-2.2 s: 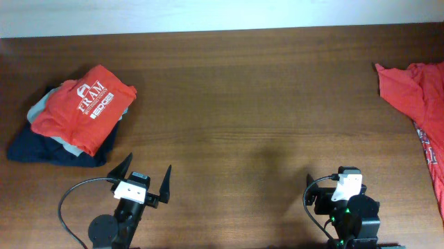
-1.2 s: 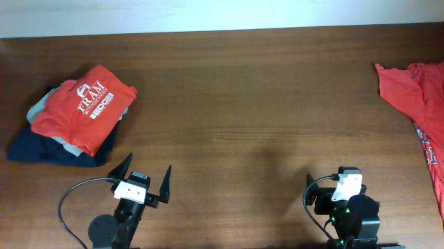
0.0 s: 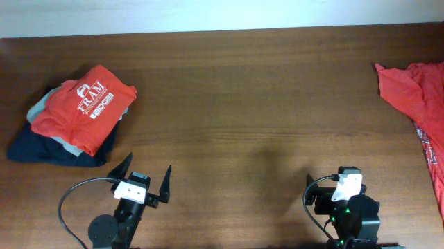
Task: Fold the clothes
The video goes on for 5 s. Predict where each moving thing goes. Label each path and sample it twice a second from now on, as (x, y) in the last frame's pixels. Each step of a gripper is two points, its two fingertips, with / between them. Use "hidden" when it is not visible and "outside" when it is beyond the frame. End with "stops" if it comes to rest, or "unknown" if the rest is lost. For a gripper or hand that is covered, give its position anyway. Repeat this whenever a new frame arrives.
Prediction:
robot's left gripper: (131, 156)/(168, 167) (131, 156)/(168, 167) (131, 156)/(168, 167) (132, 156)/(169, 168) (142, 157)/(176, 172) (123, 144)/(161, 151) (119, 116)/(156, 119) (122, 115)/(158, 118) stops
robot's right gripper: (309, 176)/(342, 177) (309, 176)/(342, 177) (309, 175)/(343, 176) (308, 174)/(341, 174) (298, 164)/(330, 155) (296, 149)/(327, 142) (303, 99)/(336, 101) (381, 91)/(399, 107) (387, 80)/(404, 96) (385, 91)/(393, 98) (374, 83)/(394, 101)

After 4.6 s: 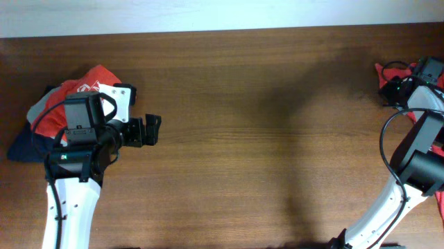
red soccer T-shirt: (426, 111) (426, 111) (425, 112) (417, 116) (366, 121) (297, 122) (276, 121) (272, 120) stops
robot's left gripper: (123, 116)/(159, 118) (124, 115)/(160, 118) (124, 115)/(160, 118) (124, 115)/(160, 118) (116, 103)/(154, 106) (108, 116)/(147, 117) (121, 122)/(157, 123) (179, 144)/(203, 152) (191, 142)/(196, 144) (172, 147)/(172, 147) (164, 131)/(182, 136)
robot's right gripper: (388, 95)/(389, 95) (373, 82)/(395, 101) (390, 97)/(392, 99) (367, 93)/(367, 93) (253, 95)/(253, 95) (196, 143)/(198, 142) (227, 116)/(248, 113) (292, 104)/(314, 111) (304, 104)/(325, 114) (315, 108)/(339, 119) (322, 109)/(346, 121)

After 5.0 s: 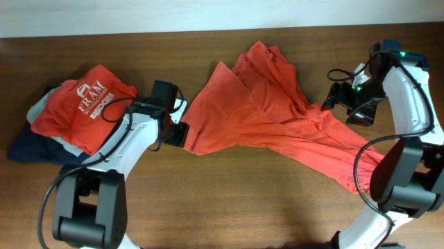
red soccer T-shirt: (271, 120) (271, 120) (260, 121) (249, 123) (244, 123) (245, 122) (259, 118) (264, 119) (241, 125) stops
robot's left gripper: (164, 131)/(182, 136) (176, 137)/(177, 137) (144, 122)/(144, 122) (119, 116)/(119, 116) (119, 117)/(119, 117) (119, 117)/(119, 117) (118, 117)/(118, 117) (112, 120)/(112, 120) (103, 121)/(103, 121) stops
robot's right gripper: (322, 109)/(346, 121) (322, 109)/(346, 121) (323, 112)/(348, 124) (323, 132)/(328, 134) (304, 157)/(319, 162) (312, 149)/(312, 149) (340, 124)/(340, 124) (358, 122)/(358, 122) (346, 115)/(354, 127) (308, 145)/(321, 154) (295, 178)/(313, 184)

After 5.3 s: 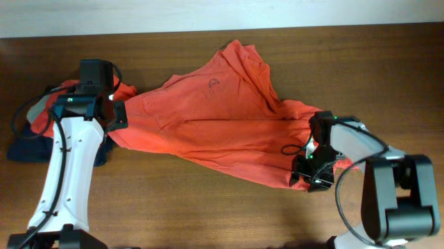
red soccer T-shirt: (241, 125) (241, 125) (241, 125) (237, 123) (216, 110) (184, 117) (184, 142) (219, 134) (249, 121) (251, 125) (252, 127)
robot's left gripper: (103, 120)/(103, 120) (103, 120)/(103, 120) (103, 120)/(103, 120) (104, 120)/(104, 120) (79, 94)/(80, 94) (19, 74)/(20, 74) (3, 79)/(3, 79) (63, 14)/(63, 14) (142, 1)/(157, 3) (130, 24)/(161, 28) (119, 72)/(140, 73)
robot's right gripper: (290, 185)/(308, 191) (282, 183)/(302, 182) (286, 184)/(305, 184) (299, 188)/(299, 188) (315, 127)/(316, 127) (363, 82)/(363, 82) (410, 85)/(411, 85) (378, 65)/(378, 65) (337, 39)/(360, 43) (351, 62)/(382, 69) (360, 74)/(389, 85)

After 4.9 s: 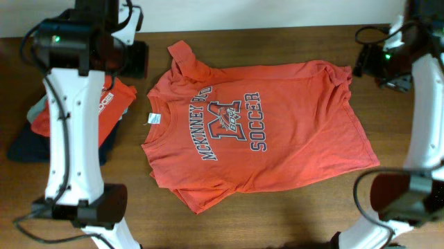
red soccer T-shirt: (252, 127) (252, 127) (252, 127) (252, 127) (253, 128) (259, 129) (262, 129) (262, 129) (262, 129) (262, 129) (259, 136)
robot's left gripper: (125, 67)/(147, 69) (118, 117)/(139, 116) (147, 160)/(165, 159) (148, 156)/(169, 154) (148, 156)/(169, 154) (148, 157)/(169, 155) (151, 164)/(173, 163) (192, 202)/(212, 205) (199, 207)/(218, 210) (209, 204)/(209, 204) (199, 212)/(199, 212)
robot's right gripper: (354, 73)/(382, 83) (363, 98)/(395, 111) (348, 146)/(370, 165) (354, 163)/(368, 183) (359, 166)/(362, 171) (389, 175)/(389, 175) (390, 172)/(396, 185) (381, 162)/(391, 182) stops

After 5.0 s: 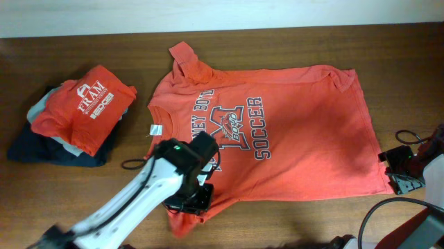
red soccer T-shirt: (259, 136) (259, 135) (259, 135) (259, 135) (257, 133) (250, 125) (247, 118) stops
robot's left gripper: (199, 212)/(199, 212) (188, 199)/(188, 199) (187, 197)/(187, 197) (188, 196)/(188, 196) (183, 198)/(183, 198) (185, 173)/(185, 173) (182, 155)/(182, 155) (184, 147)/(184, 147) (167, 139)/(176, 143) (162, 150)/(185, 157) (175, 161)/(195, 171)
robot's right gripper: (380, 161)/(390, 182) (378, 162)/(388, 184) (370, 178)/(379, 196) (372, 187)/(375, 194) (375, 183)/(375, 183) (369, 133)/(369, 133) (373, 112)/(373, 112) (361, 104)/(361, 104) (363, 105)/(365, 108) (357, 106)/(367, 125) (356, 109)/(365, 128)

